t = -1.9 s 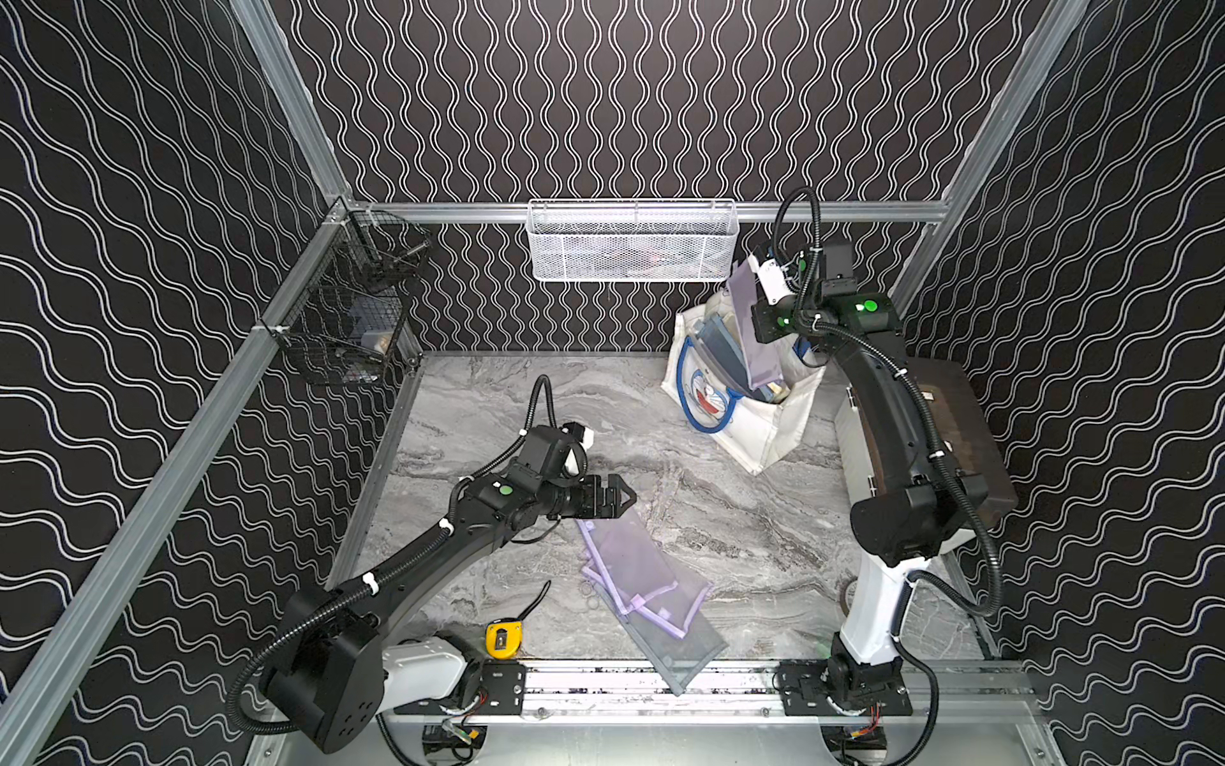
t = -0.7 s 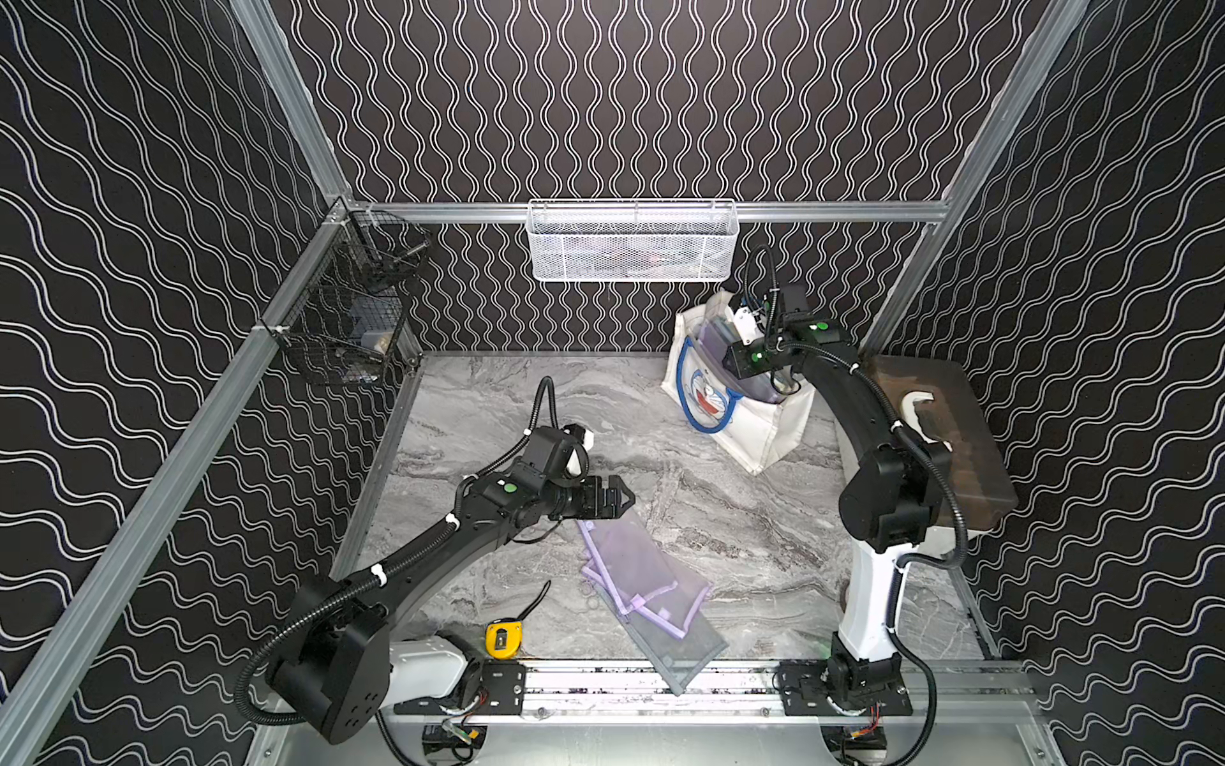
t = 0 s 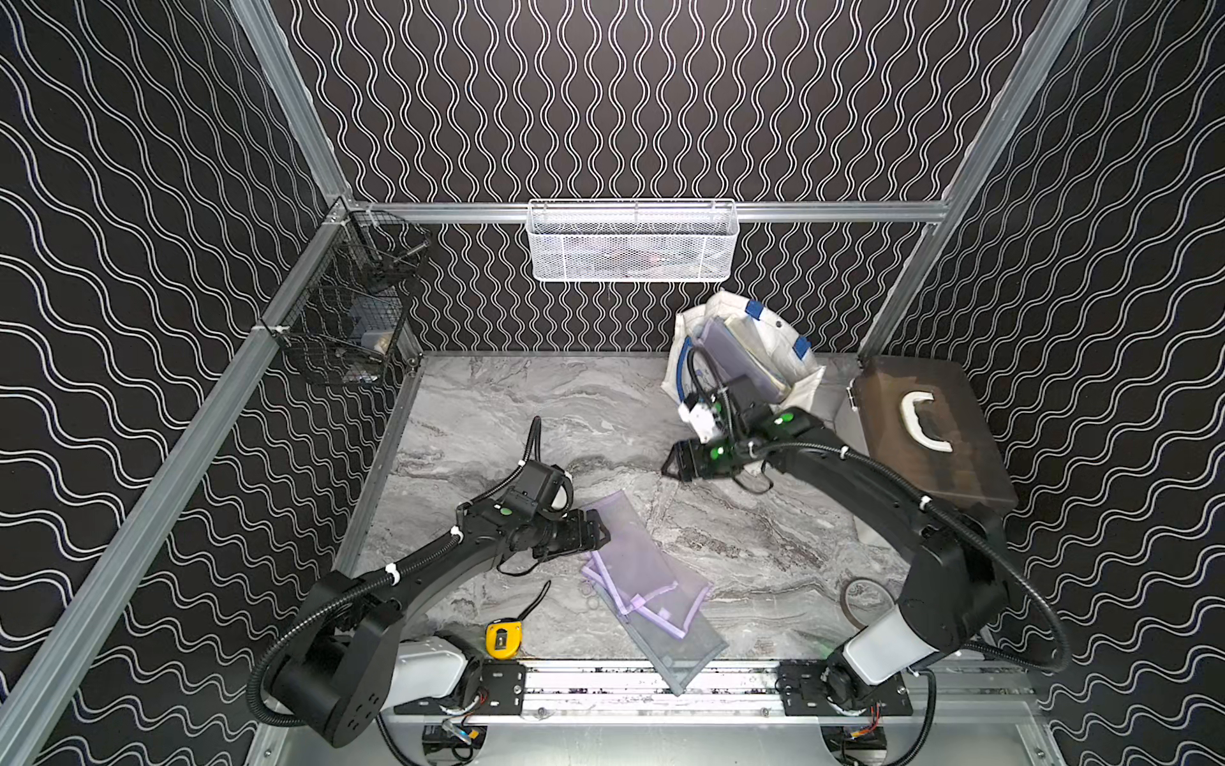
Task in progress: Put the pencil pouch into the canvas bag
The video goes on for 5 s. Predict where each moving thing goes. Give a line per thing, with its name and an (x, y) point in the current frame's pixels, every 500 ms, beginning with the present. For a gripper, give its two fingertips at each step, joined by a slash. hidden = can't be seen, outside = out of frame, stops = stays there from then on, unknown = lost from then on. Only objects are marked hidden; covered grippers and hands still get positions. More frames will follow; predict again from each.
purple mesh pencil pouch: (628, 552) (630, 550) (630, 544) (625, 534) (624, 525) (679, 429) (748, 316) (752, 331) (741, 352) stops
robot's left gripper: (573, 546)/(609, 537) (585, 548)/(609, 539) (599, 532)/(611, 528) (600, 524)/(602, 523) (601, 515)/(603, 514) (581, 505)/(617, 495) (592, 491)/(631, 489) stops
robot's right gripper: (664, 471)/(691, 469) (637, 515)/(660, 524) (619, 510)/(636, 518) (620, 507)/(631, 512) (628, 516)/(629, 516) (655, 410)/(656, 409) (748, 313)/(750, 312) (752, 326)/(754, 325) (737, 358)/(739, 357) (722, 371)/(724, 371) (721, 351)/(739, 347)

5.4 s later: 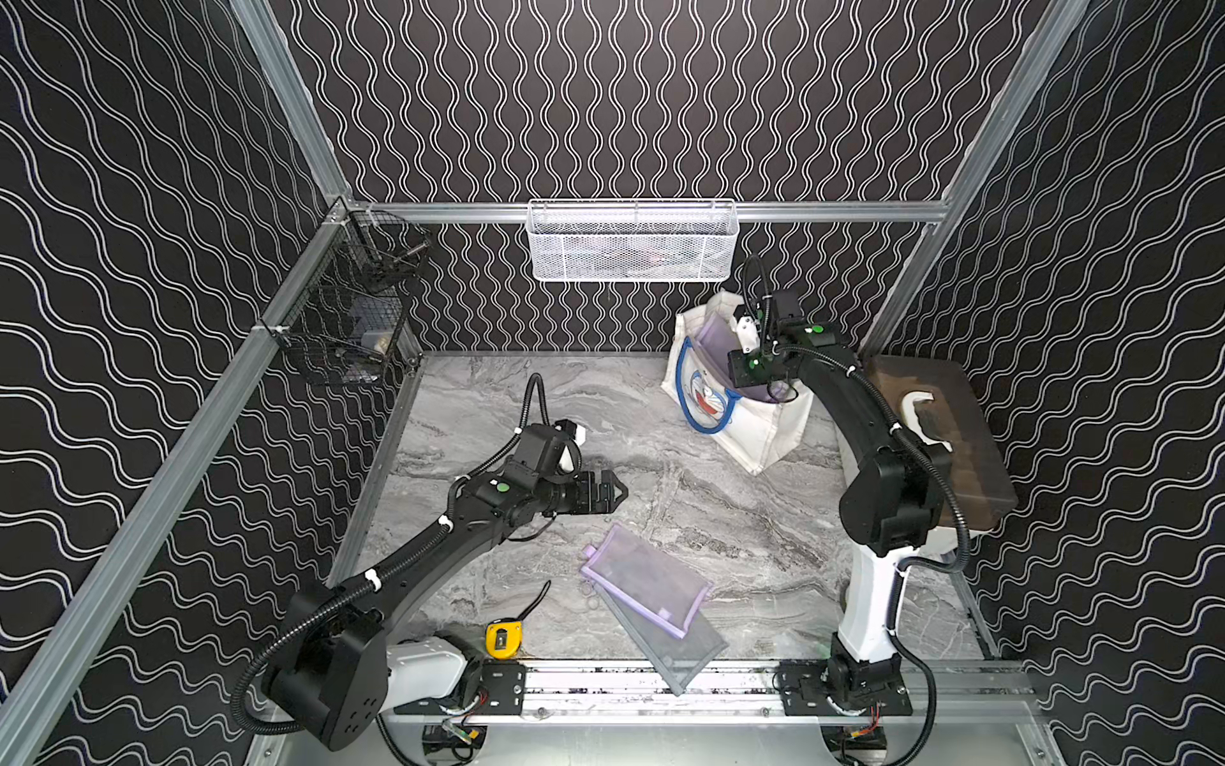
purple mesh pencil pouch: (647, 580) (647, 580) (648, 580) (651, 580) (651, 577) (650, 558) (649, 542) (653, 523) (677, 438) (724, 340) (740, 338)
gray mesh pencil pouch: (660, 624) (660, 624) (660, 624) (660, 624) (658, 620) (643, 599) (632, 582) stops
robot's left gripper: (587, 495)/(627, 493) (583, 498)/(625, 496) (575, 543)/(617, 541) (593, 574)/(628, 570) (606, 603)/(640, 598) (614, 549)/(639, 539) (619, 533)/(632, 530) (628, 523)/(629, 522) (595, 516)/(632, 511) (587, 517)/(625, 514) (584, 527)/(623, 524)
robot's right gripper: (731, 375)/(737, 375) (725, 356)/(746, 353) (669, 480)/(699, 474) (651, 538)/(681, 538) (654, 556)/(682, 558) (650, 551)/(668, 554) (649, 538)/(664, 540) (652, 523)/(653, 523) (670, 433)/(671, 433) (751, 307)/(752, 306) (740, 335)/(741, 334)

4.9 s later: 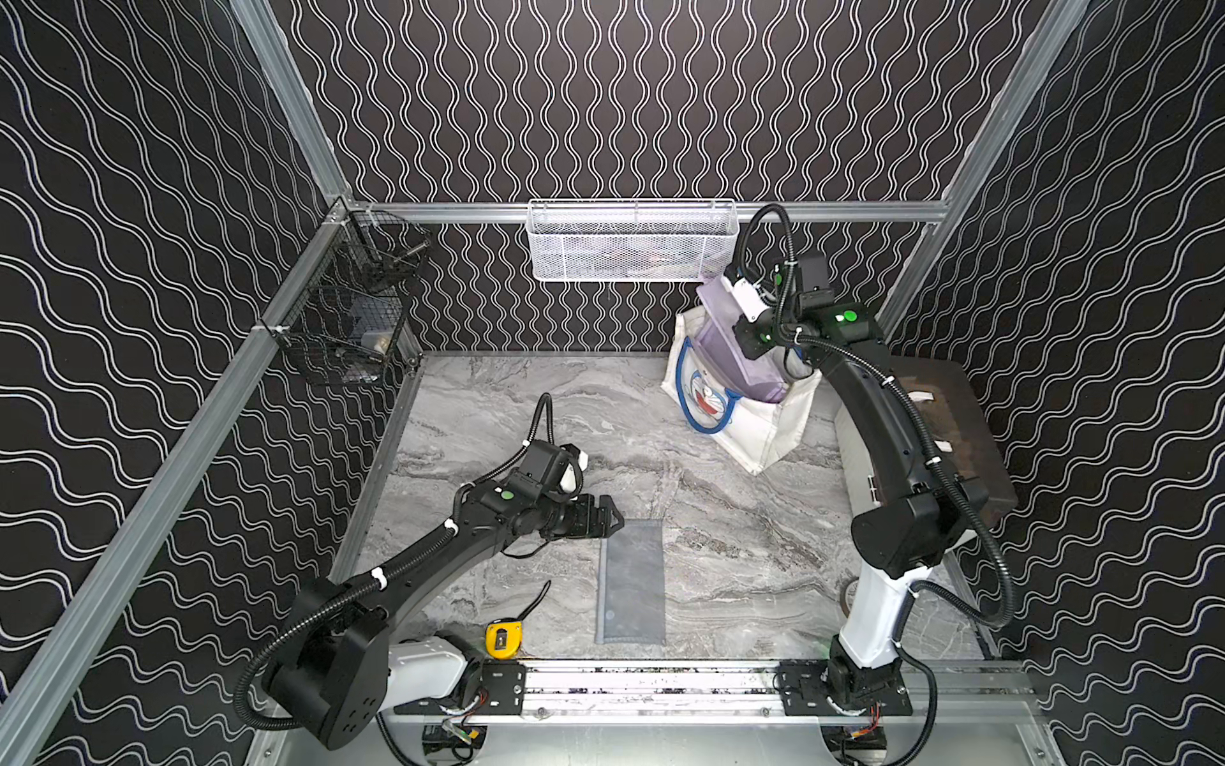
purple mesh pencil pouch: (741, 333) (739, 358) stops
gray mesh pencil pouch: (632, 582) (632, 582) (632, 582) (632, 582) (632, 582) (632, 582) (639, 581) (655, 545) (664, 462) (717, 362) (758, 325)
robot's left gripper: (585, 526)/(623, 523) (584, 525)/(623, 523) (583, 521)/(622, 519) (584, 522)/(623, 516) (580, 531)/(619, 525) (577, 554)/(613, 548) (602, 567)/(627, 563) (620, 551)/(624, 549) (606, 507)/(632, 503) (582, 511)/(618, 511) (583, 520)/(619, 518)
robot's right gripper: (741, 325)/(741, 324) (736, 358)/(737, 357) (736, 361)/(737, 361) (730, 366)/(734, 365) (731, 359)/(764, 353) (682, 526)/(711, 529) (652, 544)/(675, 553) (643, 532)/(656, 539) (642, 459)/(643, 459) (732, 315)/(733, 315) (754, 293)/(755, 292)

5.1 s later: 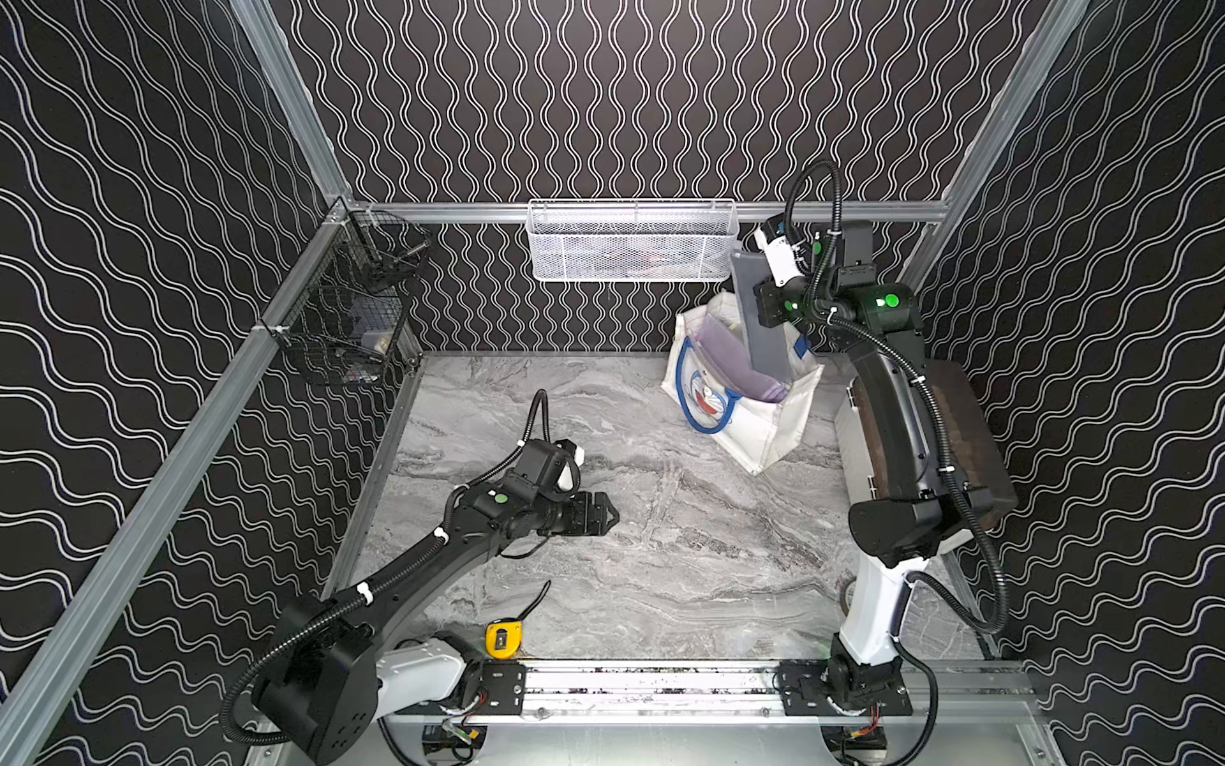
gray mesh pencil pouch: (766, 318) (758, 332) (749, 347) (742, 352) stops
robot's left gripper: (583, 520)/(619, 518) (583, 520)/(619, 519) (582, 519)/(619, 517) (582, 517)/(618, 515) (586, 514)/(623, 510) (590, 507)/(626, 504) (588, 507)/(625, 504) (586, 509)/(623, 506) (587, 497)/(625, 495) (534, 474)/(584, 476) (480, 499)/(534, 495)
robot's right gripper: (755, 290)/(756, 290) (746, 311)/(748, 311) (736, 333)/(737, 332) (723, 340)/(724, 339) (711, 337)/(728, 331) (722, 362)/(723, 361) (719, 362)/(720, 362) (723, 333)/(746, 329) (727, 345)/(750, 343) (782, 380)/(836, 382) (802, 481)/(854, 496)

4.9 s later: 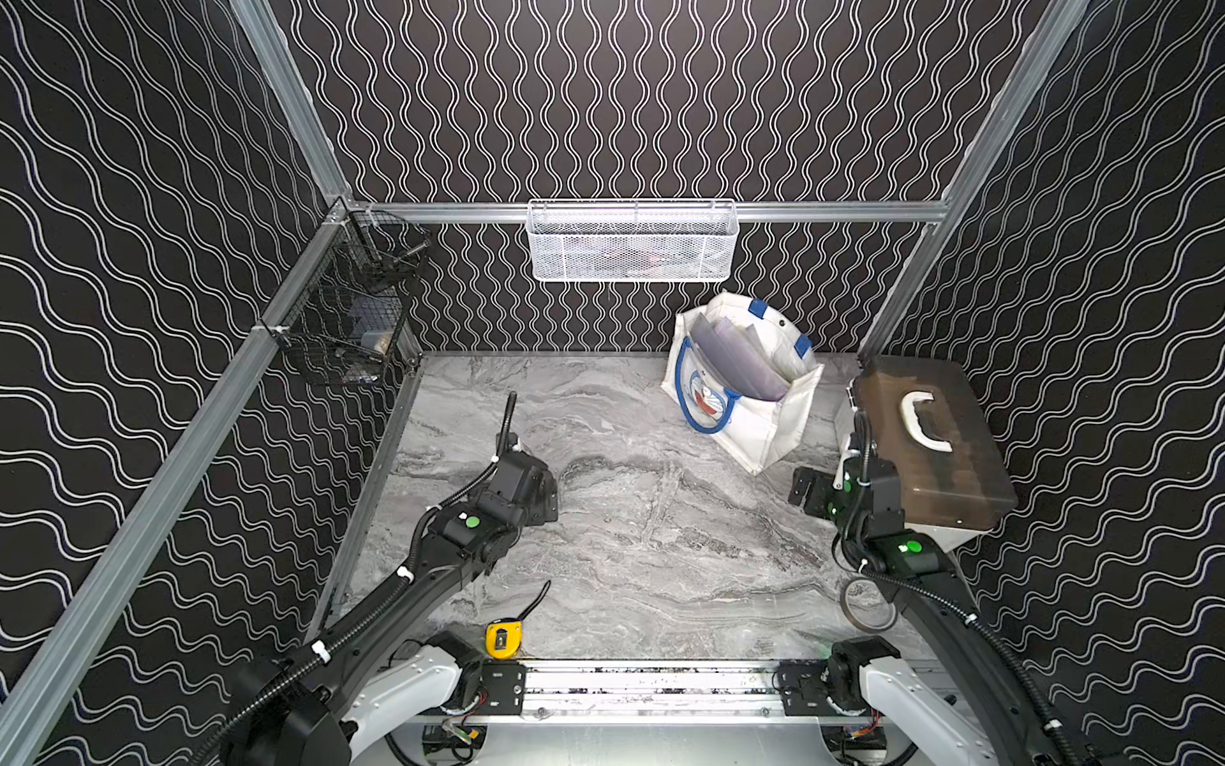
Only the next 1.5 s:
robot's left gripper: (492, 492)/(545, 489) (462, 489)/(514, 484) (475, 467)/(522, 466) (476, 462)/(523, 460)

